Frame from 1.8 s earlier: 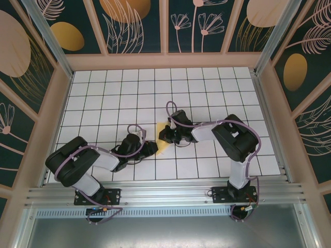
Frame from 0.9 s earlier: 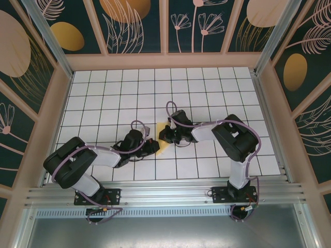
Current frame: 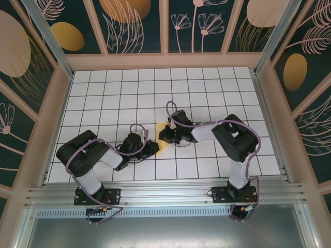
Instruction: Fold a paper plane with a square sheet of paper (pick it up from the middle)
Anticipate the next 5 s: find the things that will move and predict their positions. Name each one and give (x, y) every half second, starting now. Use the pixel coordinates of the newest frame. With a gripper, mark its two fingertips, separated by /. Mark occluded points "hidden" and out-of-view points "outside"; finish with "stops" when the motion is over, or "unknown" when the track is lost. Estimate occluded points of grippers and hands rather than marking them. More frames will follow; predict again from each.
robot's left gripper: (160, 148)/(160, 148) (161, 149)/(161, 149) (160, 151)/(160, 151) (160, 151)/(160, 151) (160, 153)/(160, 153) (157, 161)/(157, 161) (157, 142)/(157, 142) (161, 143)/(161, 143) (160, 146)/(161, 146) stops
robot's right gripper: (159, 138)/(160, 138) (159, 138)/(160, 138) (159, 138)/(160, 139) (160, 138)/(160, 138) (160, 138)/(160, 139) (160, 138)/(160, 139) (160, 138)/(160, 139) (160, 138)/(160, 139) (159, 138)/(160, 139) (163, 129)/(164, 129) (162, 136)/(163, 137)

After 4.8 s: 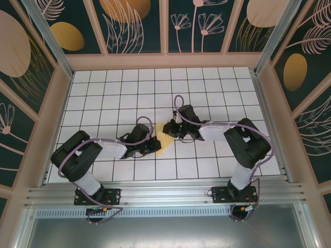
robot's left gripper: (160, 147)/(160, 147) (160, 147)/(160, 147) (160, 147)/(161, 147) (160, 147)/(161, 147) (161, 147)/(161, 147) (161, 147)/(161, 147) (161, 147)/(161, 147) (160, 147)/(160, 147) (157, 140)/(158, 140) (161, 144)/(161, 144) (161, 145)/(161, 145)
robot's right gripper: (163, 131)/(164, 131) (162, 136)/(163, 137) (164, 131)/(165, 132) (166, 126)/(167, 127) (169, 120)/(170, 121) (172, 116)/(174, 117) (161, 130)/(163, 131) (162, 134)/(163, 135) stops

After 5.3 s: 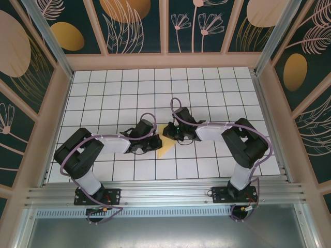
robot's left gripper: (161, 145)/(161, 145) (161, 146)/(161, 145) (161, 146)/(161, 146) (160, 146)/(160, 146) (160, 146)/(160, 146) (160, 146)/(160, 146) (160, 146)/(160, 146) (157, 148)/(158, 148) (160, 149)/(161, 149) (157, 155)/(158, 155) (153, 161)/(154, 161)
robot's right gripper: (164, 134)/(165, 134) (165, 137)/(166, 137) (169, 130)/(170, 131) (174, 124)/(176, 125) (170, 124)/(172, 125) (168, 125)/(169, 126) (168, 124)/(169, 125) (164, 131)/(165, 132) stops

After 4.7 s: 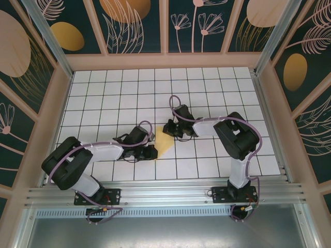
robot's left gripper: (156, 157)/(157, 157) (152, 159)/(154, 159) (158, 141)/(160, 141) (159, 143)/(160, 143) (159, 145)/(159, 145) (159, 146)/(159, 146) (160, 146)/(160, 146) (160, 146)/(160, 146) (160, 146)/(160, 146) (161, 147)/(161, 147) (162, 150)/(162, 150)
robot's right gripper: (164, 131)/(165, 132) (164, 131)/(165, 132) (165, 127)/(167, 128) (173, 138)/(177, 140) (171, 141)/(176, 143) (171, 141)/(175, 143) (170, 141)/(174, 143) (167, 140)/(171, 142) (168, 136)/(172, 138) stops

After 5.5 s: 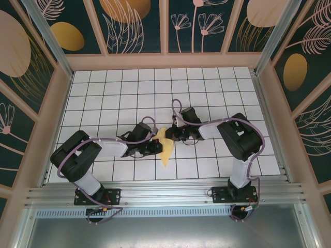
yellow folded paper: (163, 144) (170, 139) (185, 140) (183, 140) (172, 139) stops
robot's left gripper: (163, 150)/(163, 150) (160, 140)/(163, 140) (142, 134)/(147, 133) (124, 132)/(129, 129) (124, 136)/(131, 133) (141, 141)/(147, 139) (151, 144)/(156, 141) stops
robot's right gripper: (164, 136)/(165, 137) (171, 130)/(171, 130) (196, 123)/(197, 123) (169, 134)/(171, 133) (158, 136)/(169, 133) (181, 144)/(182, 144) (176, 144)/(177, 144) stops

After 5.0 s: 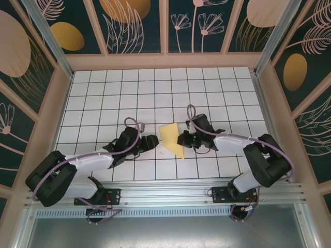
yellow folded paper: (171, 139) (172, 139) (173, 139) (173, 139) (174, 139) (174, 138) (175, 138) (176, 138) (176, 138) stops
robot's left gripper: (153, 142)/(158, 140) (158, 144)/(164, 142) (162, 148)/(168, 145) (164, 146)/(170, 143) (167, 145)/(171, 141) (166, 143)/(171, 139) (165, 142)/(171, 137) (166, 143)/(173, 137) (168, 142)/(175, 137) (173, 140)/(175, 138) (174, 138)/(174, 137)
robot's right gripper: (178, 142)/(178, 142) (180, 145)/(181, 146) (181, 145)/(181, 145) (181, 145)/(181, 145) (181, 145)/(182, 145) (182, 145)/(182, 145) (182, 144)/(182, 145) (182, 144)/(183, 144) (182, 144)/(183, 144) (182, 144)/(183, 144) (183, 141)/(186, 142)

